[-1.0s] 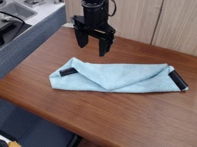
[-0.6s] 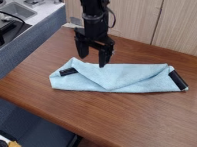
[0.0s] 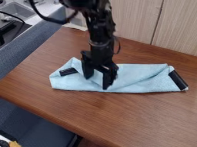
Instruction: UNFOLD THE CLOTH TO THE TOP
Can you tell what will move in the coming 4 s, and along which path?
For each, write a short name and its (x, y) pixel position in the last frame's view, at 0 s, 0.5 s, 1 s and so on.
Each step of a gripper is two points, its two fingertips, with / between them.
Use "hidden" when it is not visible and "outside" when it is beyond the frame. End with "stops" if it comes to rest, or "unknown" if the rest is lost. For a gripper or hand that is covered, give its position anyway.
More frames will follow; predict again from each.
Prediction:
light blue cloth with black tape strips: (117, 78) (117, 78) (117, 78) (117, 77) (116, 75) (117, 74) stops
black robot gripper: (87, 79)/(105, 89) (94, 83)/(109, 93) (99, 86)/(104, 90) (102, 77)/(105, 79) (104, 61)/(107, 62) (104, 57)/(107, 58) (102, 55)/(107, 57) (97, 52)/(107, 54) (91, 48)/(106, 51)

